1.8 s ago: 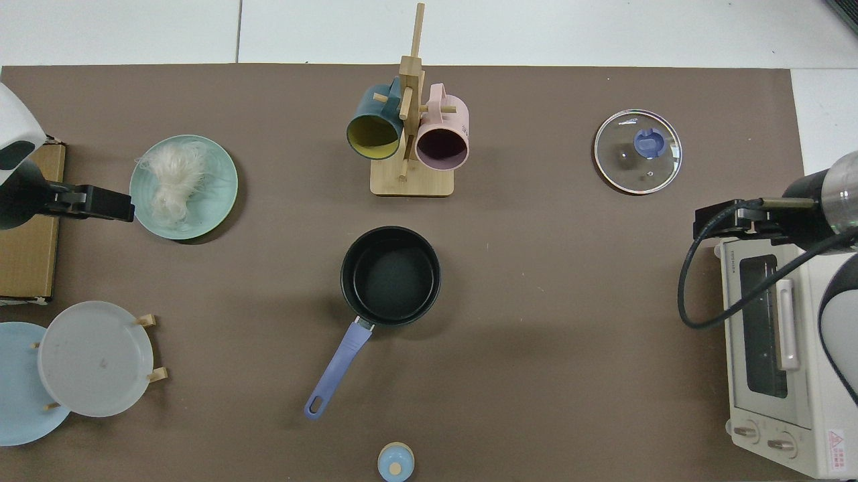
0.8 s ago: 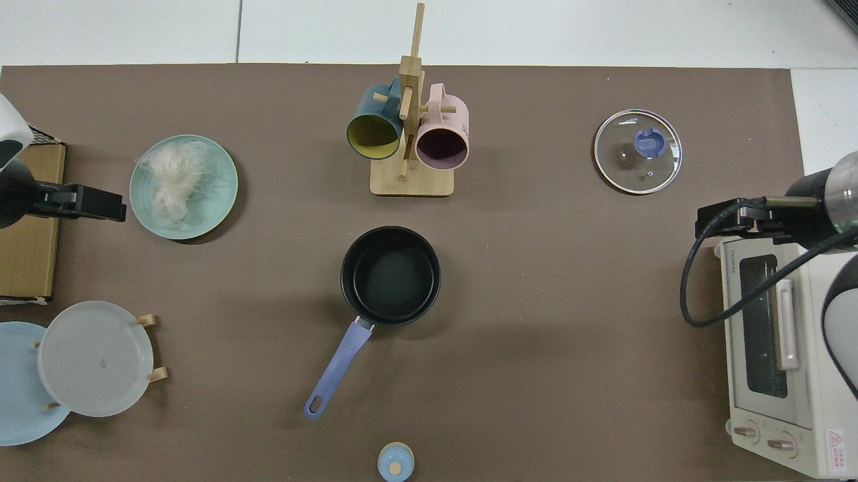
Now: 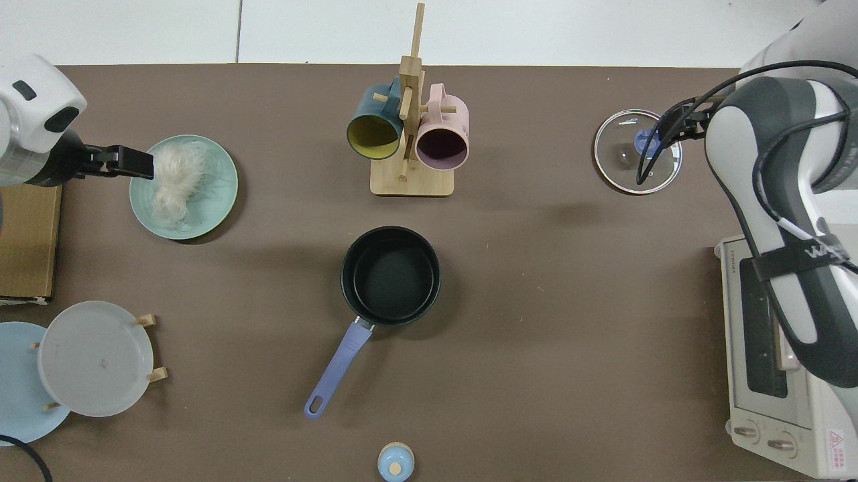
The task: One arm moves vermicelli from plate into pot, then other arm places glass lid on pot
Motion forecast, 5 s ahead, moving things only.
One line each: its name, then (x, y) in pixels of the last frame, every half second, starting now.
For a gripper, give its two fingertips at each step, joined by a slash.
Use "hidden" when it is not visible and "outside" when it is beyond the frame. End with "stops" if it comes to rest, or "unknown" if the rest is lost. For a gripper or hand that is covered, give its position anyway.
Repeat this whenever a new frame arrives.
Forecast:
white vermicelli bundle: (173, 181) (173, 181) (173, 181) (173, 181) (173, 181) (174, 182) (159, 185) (141, 196) (253, 220) (334, 253) (388, 280)
glass lid with blue knob: (637, 151) (637, 151) (637, 151) (637, 151) (637, 151) (637, 151) (637, 151) (637, 151) (635, 151) (647, 147) (671, 150)
robot's left gripper: (150, 171)/(86, 171) (171, 158)/(115, 160) (186, 164)/(136, 167) (201, 175)/(153, 180) (206, 179)/(174, 183) (201, 180)/(184, 182) (188, 181)/(169, 183) (172, 197)/(151, 199) (286, 213)/(266, 219) (378, 246)/(359, 256) (398, 267)/(380, 276)
robot's right gripper: (727, 139)/(669, 140) (696, 137)/(644, 140) (681, 135)/(633, 141) (684, 141)/(637, 146) (682, 144)/(635, 149) (680, 143)/(634, 149) (680, 144)/(633, 150) (678, 141)/(633, 146) (665, 143)/(633, 146) (669, 132)/(636, 136) (720, 143)/(681, 147)

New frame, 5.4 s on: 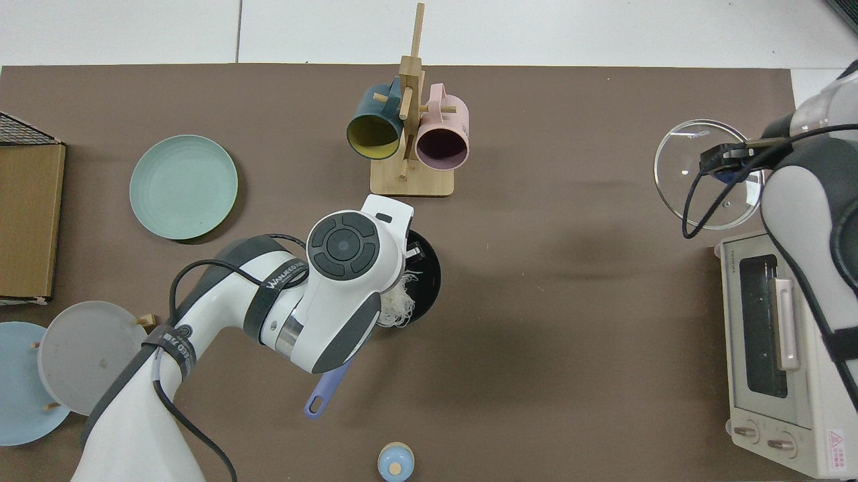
glass lid with blue knob: (709, 174) (750, 228) (745, 253) (719, 250) (604, 244) (488, 263) (414, 270) hidden hidden hidden hidden
robot's left gripper: (397, 265)/(381, 273) (396, 267)/(378, 271) (412, 261)/(364, 270) (392, 232)/(337, 244) (287, 195)/(229, 198) (187, 185)/(124, 185) (136, 189)/(66, 190) (95, 221)/(17, 225) (107, 226)/(30, 230) stops
robot's right gripper: (775, 193)/(732, 195) (800, 235)/(755, 237) (793, 246)/(749, 248) (736, 239)/(690, 237) (634, 239)/(585, 236) (513, 250)/(468, 245) (439, 255)/(399, 251) (413, 268)/(375, 265) (408, 279)/(370, 277) stops

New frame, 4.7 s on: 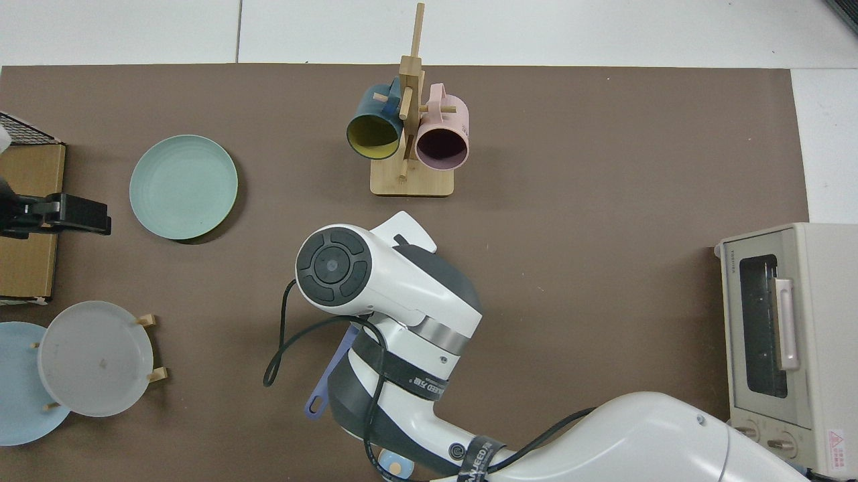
robot's right gripper: (410, 280)/(373, 278) (410, 275)/(373, 273) (411, 273)/(375, 272) (411, 271)/(374, 271) (414, 271)/(369, 270) (436, 263)/(380, 259) (589, 221)/(519, 214) (741, 217)/(668, 212) (767, 221)/(692, 214) (772, 226)/(697, 220) (788, 231)/(713, 226)

